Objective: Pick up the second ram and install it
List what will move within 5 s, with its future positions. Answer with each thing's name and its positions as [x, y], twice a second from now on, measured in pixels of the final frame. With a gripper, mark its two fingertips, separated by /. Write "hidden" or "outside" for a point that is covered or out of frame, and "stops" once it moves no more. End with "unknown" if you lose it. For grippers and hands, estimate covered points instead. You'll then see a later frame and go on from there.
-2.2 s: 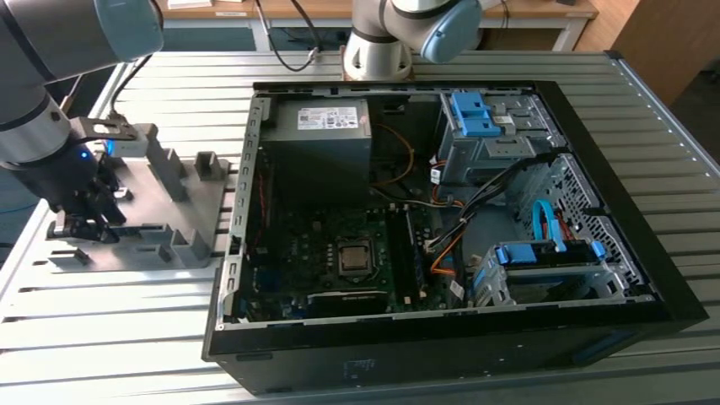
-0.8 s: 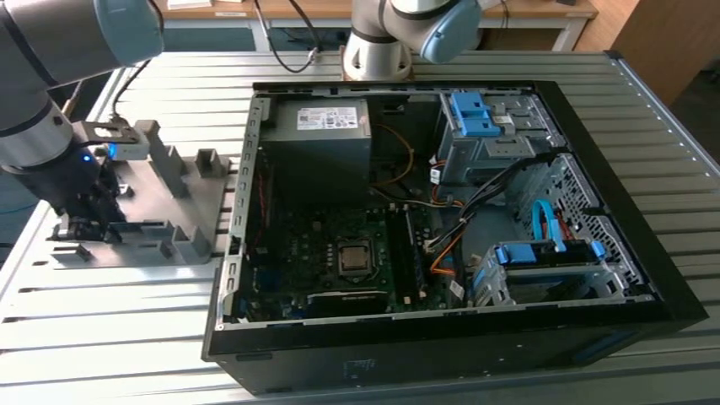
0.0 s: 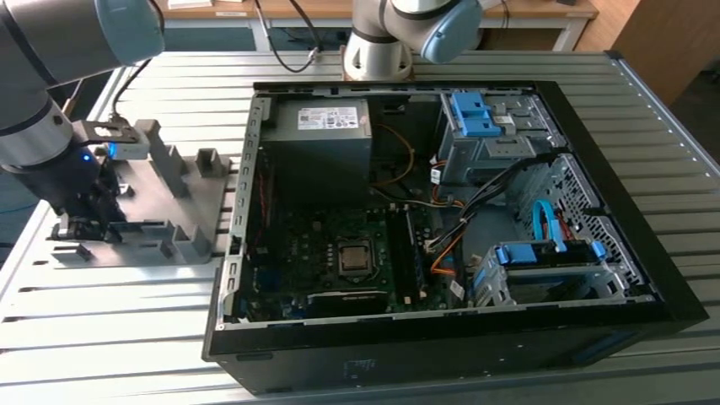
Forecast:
RAM stick: [119, 231] [119, 230] [118, 230] [118, 230] [117, 230] [117, 230] [117, 230] [117, 230] [116, 228] [112, 223] [108, 218]
gripper: [118, 225]/[113, 240] [116, 222]/[111, 237] [116, 222]/[111, 237] [116, 222]/[111, 237] [114, 227]/[112, 233] [114, 229]/[113, 231] [114, 229]/[113, 231] [114, 229]/[113, 231] [113, 227]/[112, 230] [107, 221]/[106, 223] [102, 216]/[101, 218]

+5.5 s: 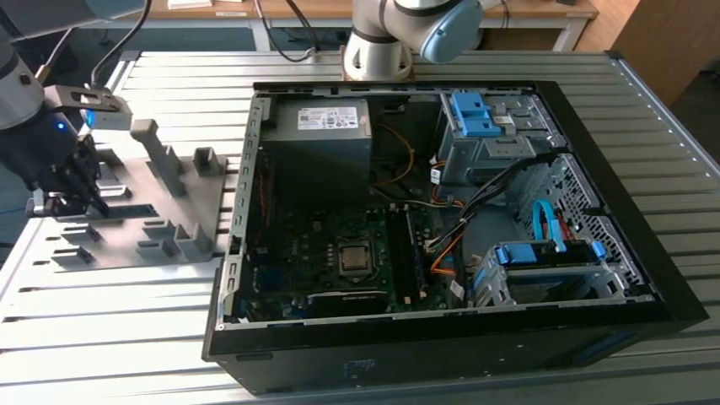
RAM stick: [105, 214] [102, 211] [100, 208] [97, 205] [94, 201] [91, 198] [88, 195] [85, 192] [82, 189] [79, 186] [76, 182]
gripper: [100, 213]/[99, 215] [97, 210]/[96, 212] [95, 208]/[94, 210] [93, 205]/[92, 207] [90, 202]/[89, 204] [87, 199]/[86, 201] [84, 195]/[83, 198] [81, 192]/[80, 194] [78, 188]/[77, 191] [75, 185]/[74, 188] [73, 183]/[72, 185]

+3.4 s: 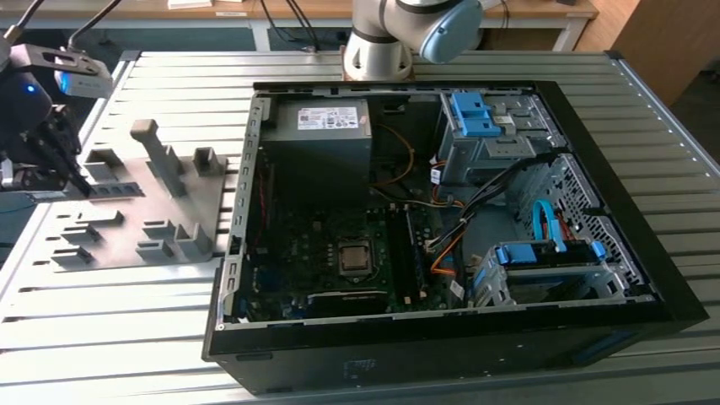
RAM stick: [85, 192] [83, 189] [80, 186] [77, 183] [74, 180] [71, 177] [68, 175] [66, 172] [64, 170] [60, 167] [57, 163]
gripper: [82, 192]/[81, 195] [79, 189]/[78, 191] [76, 186]/[75, 188] [74, 183]/[73, 186] [72, 181]/[70, 183] [69, 178]/[68, 180] [67, 175]/[66, 178] [65, 173]/[64, 175] [63, 170]/[61, 173] [60, 167]/[59, 169] [57, 164]/[56, 166]

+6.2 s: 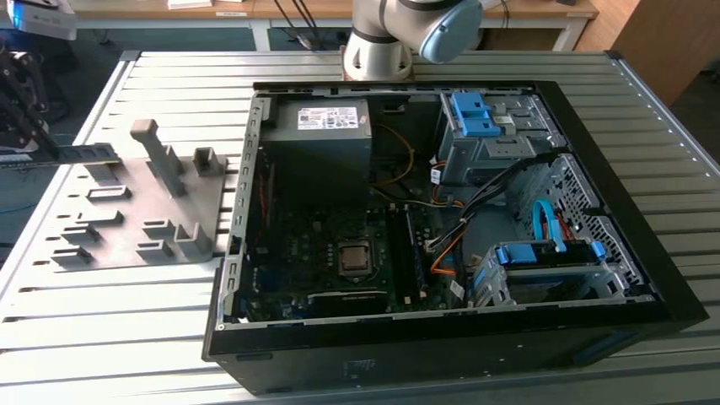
RAM stick: [50, 155] [47, 151] [44, 146] [40, 141] [35, 135] [27, 126] [20, 118] [18, 116] [20, 116] [29, 116] [48, 115]
gripper: [51, 155]/[50, 158] [47, 151]/[46, 154] [44, 147]/[42, 150] [40, 142]/[38, 144] [35, 136]/[33, 138] [28, 128]/[26, 130] [20, 119]/[19, 121] [19, 117]/[17, 119] [19, 117]/[18, 119] [28, 117]/[27, 119] [50, 116]/[48, 119]

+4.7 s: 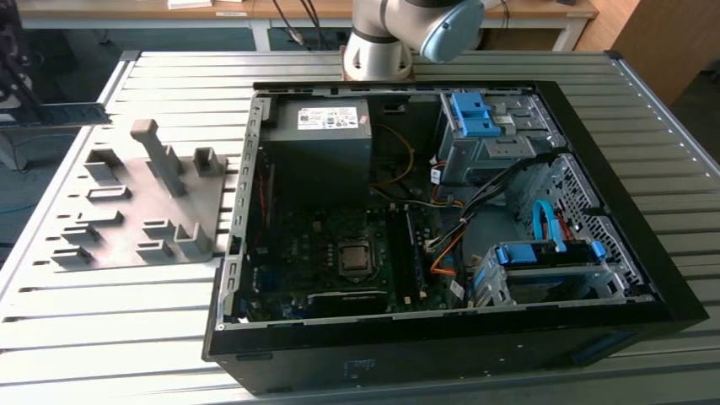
RAM stick: [35, 116] [56, 115] [79, 115] [100, 115] [118, 114] [135, 114] [150, 114] [165, 113] [180, 113] [194, 113] [207, 113]
gripper: [36, 116]/[35, 119] [59, 116]/[58, 119] [82, 116]/[81, 118] [102, 115]/[101, 118] [120, 115]/[119, 118] [136, 115]/[135, 117] [150, 115]/[149, 117] [165, 114]/[164, 117] [180, 114]/[179, 117] [193, 114]/[192, 116] [206, 114]/[205, 116]

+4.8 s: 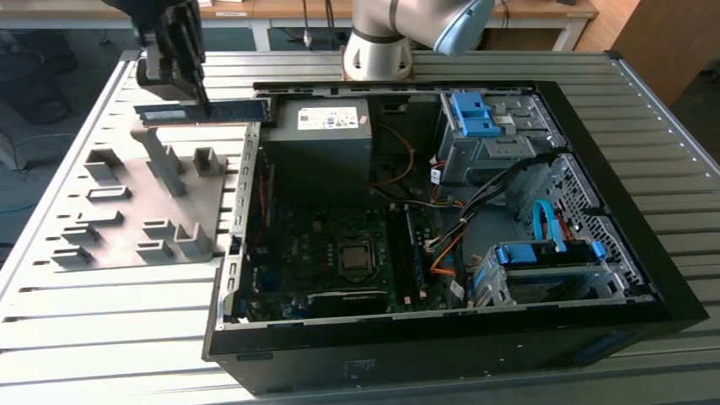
RAM stick: [202, 113] [214, 113] [226, 112] [237, 111] [249, 111] [260, 111] [271, 111] [284, 111] [298, 111] [311, 110] [322, 110]
gripper: [201, 114]/[200, 116] [213, 114]/[212, 116] [224, 113]/[224, 116] [236, 113]/[235, 116] [247, 113]/[246, 115] [258, 113]/[258, 115] [269, 113]/[269, 115] [282, 113]/[282, 115] [298, 113]/[298, 115] [310, 113]/[310, 115] [321, 113]/[321, 115]

